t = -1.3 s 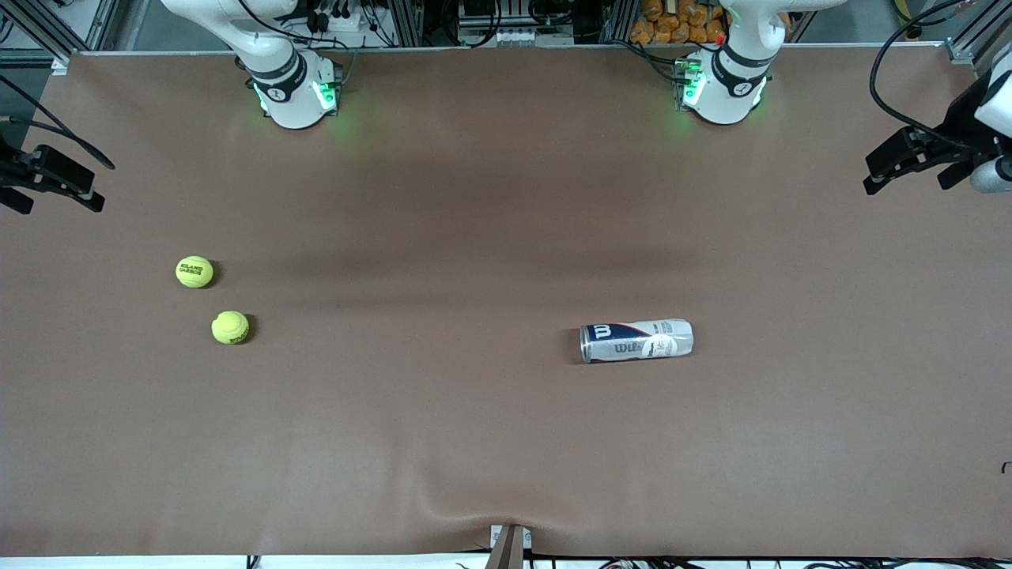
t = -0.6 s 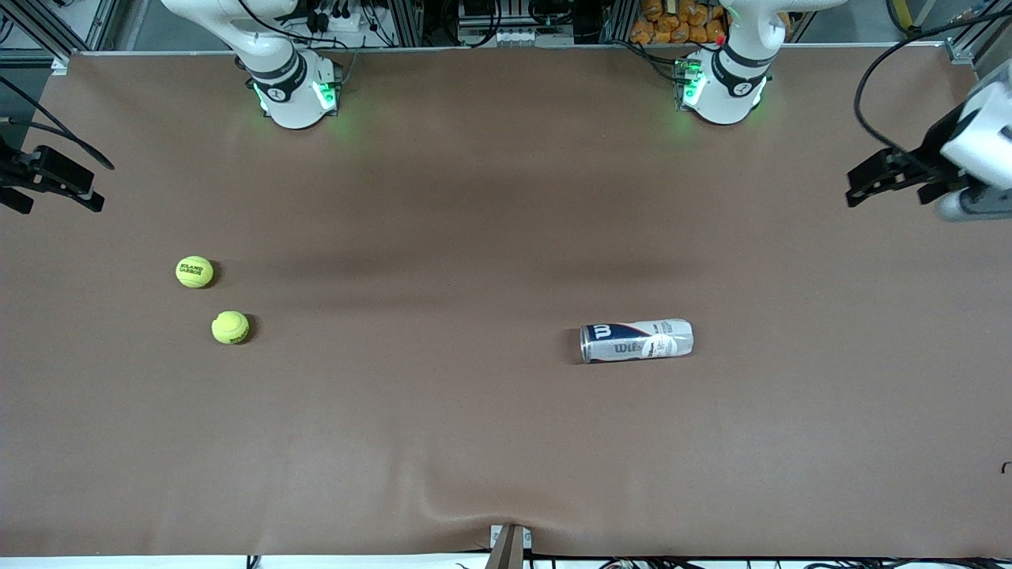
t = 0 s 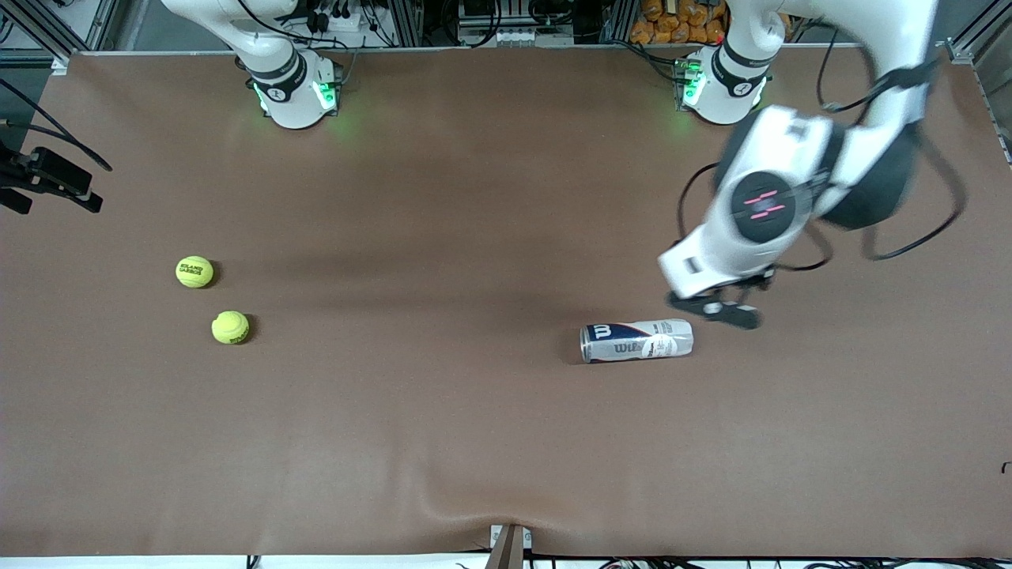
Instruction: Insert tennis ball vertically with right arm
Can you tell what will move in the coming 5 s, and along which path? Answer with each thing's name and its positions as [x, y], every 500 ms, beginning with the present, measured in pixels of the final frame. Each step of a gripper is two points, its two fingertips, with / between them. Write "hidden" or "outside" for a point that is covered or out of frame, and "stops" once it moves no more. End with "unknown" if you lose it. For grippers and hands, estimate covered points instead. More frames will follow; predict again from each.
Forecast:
white and blue tennis ball can: [636, 341] [636, 341] [636, 341] [636, 341] [636, 341] [636, 341] [636, 341] [636, 341] [622, 340] [569, 322] [491, 310]
robot's left gripper: [685, 268]/[739, 282] [635, 294]/[668, 324] [656, 313]/[679, 351] [659, 313]/[679, 352] [660, 316]/[675, 356] [660, 318]/[672, 358] [662, 320]/[673, 360] [663, 323]/[673, 359] [663, 327]/[671, 356] [597, 309]/[600, 338] [515, 301]/[523, 329]
robot's right gripper: [32, 208]/[98, 207] [34, 207]/[99, 206] [33, 206]/[98, 205] [33, 205]/[98, 204] [35, 204]/[99, 203] [36, 204]/[100, 203] [37, 203]/[101, 202] [37, 203]/[101, 202] [36, 203]/[100, 202] [36, 203]/[100, 202] [58, 228]/[118, 228]

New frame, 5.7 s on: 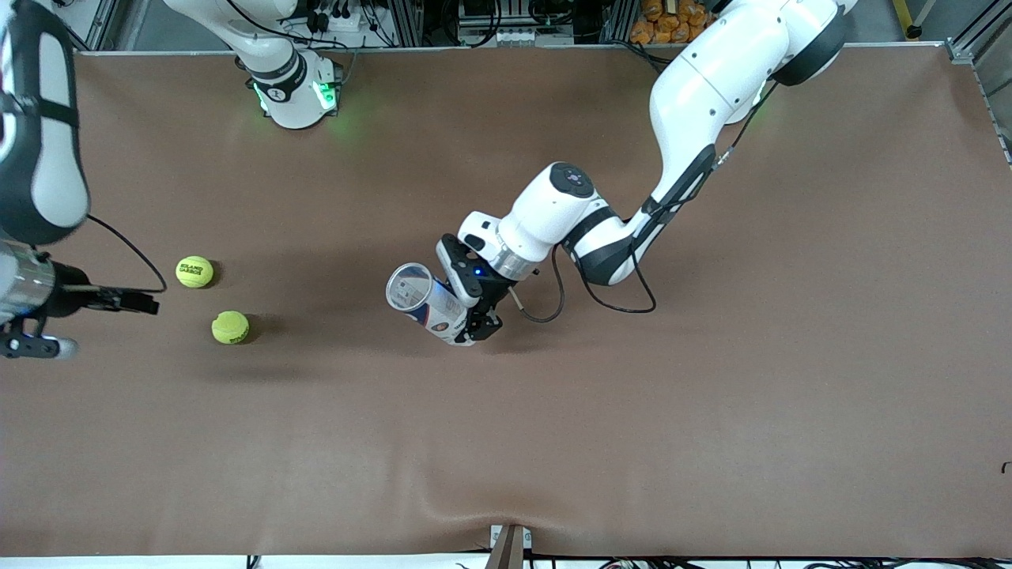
white and blue tennis ball can: [432, 303] [458, 303] [470, 301] stops
yellow tennis ball: [229, 327] [229, 327] [229, 327] [229, 327] [225, 326] [216, 323] [330, 304] [428, 294] [462, 290] [468, 297] [470, 299]
robot's left gripper: [444, 312]/[457, 341] [447, 305]/[462, 332] [459, 305]/[475, 332] stops
robot's right gripper: [103, 303]/[153, 307] [158, 325]/[201, 329] [194, 326]/[234, 330] [210, 326]/[248, 329] [215, 326]/[242, 328] [202, 321]/[230, 328] [319, 298]/[347, 315] [436, 287]/[460, 309] [449, 278]/[474, 299] [446, 267]/[479, 299] [401, 257]/[437, 293]

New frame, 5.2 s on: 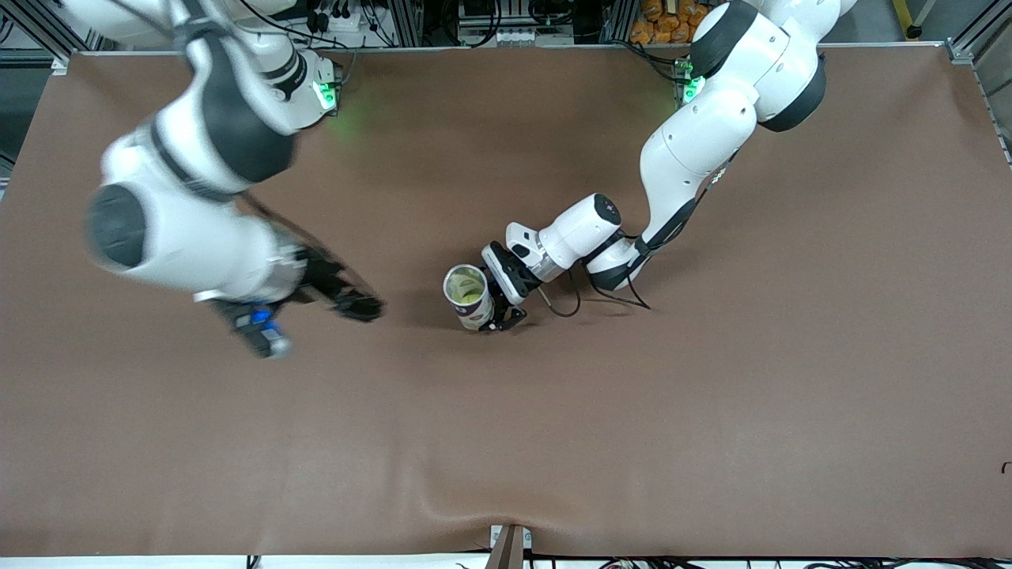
yellow tennis ball with black logo: hidden [195, 272] [195, 272] [195, 272] [195, 272] [196, 273] [183, 284] [224, 295] [347, 293] [449, 291] [466, 284]
robot's right gripper: [342, 272]/[380, 306] [191, 300]/[234, 319] [164, 301]/[204, 308] [166, 280]/[203, 285] [176, 274]/[212, 278] [180, 265]/[214, 269] [165, 274]/[192, 278] [202, 303]/[228, 314] [343, 281]/[367, 305] [450, 280]/[471, 307] [458, 272]/[480, 297]

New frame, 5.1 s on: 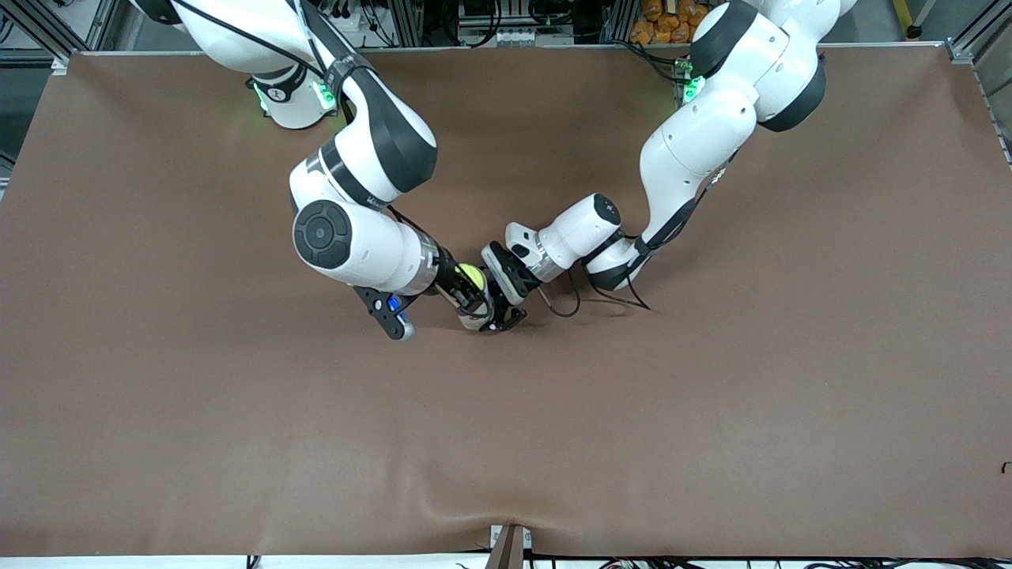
robot's left gripper: [460, 297]/[479, 330] [460, 297]/[480, 332] [462, 298]/[482, 333] [465, 300]/[485, 335] [478, 297]/[498, 331] [519, 296]/[542, 329] [572, 302]/[600, 332] [621, 332]/[655, 357] [651, 368]/[692, 387] [690, 386]/[736, 400] [747, 360]/[802, 371]
robot's right gripper: [458, 270]/[480, 295] [460, 261]/[485, 289] [443, 257]/[474, 294] [347, 298]/[378, 338] [248, 316]/[286, 348] [163, 295]/[214, 307] [91, 209]/[150, 219] [88, 196]/[145, 202] [40, 199]/[103, 207] [57, 198]/[120, 205] [53, 198]/[117, 206]

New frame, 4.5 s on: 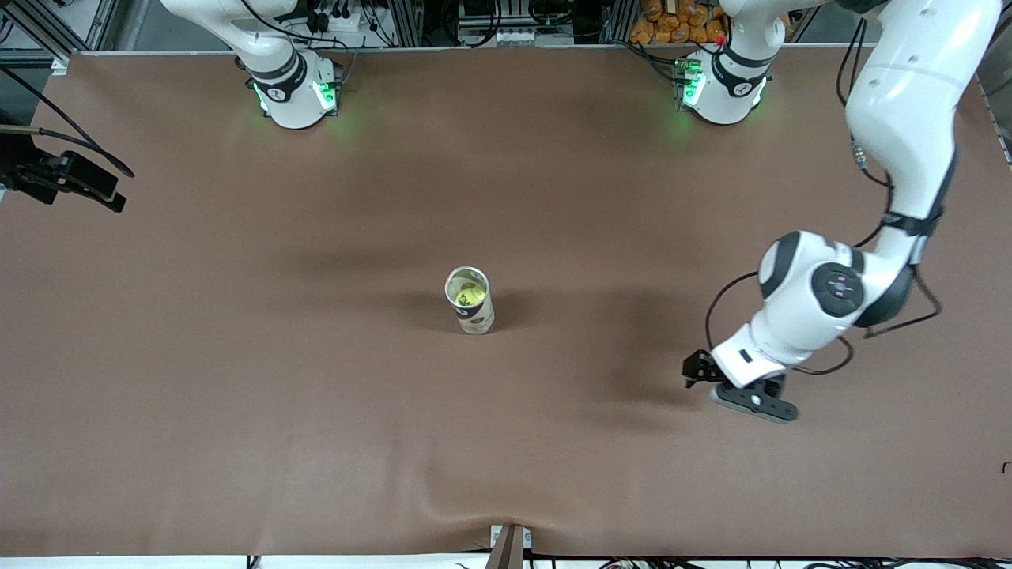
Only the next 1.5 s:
robot's left gripper: [691, 386]/[737, 400] [747, 360]/[803, 370] [797, 294]/[865, 294] [844, 261]/[914, 255]

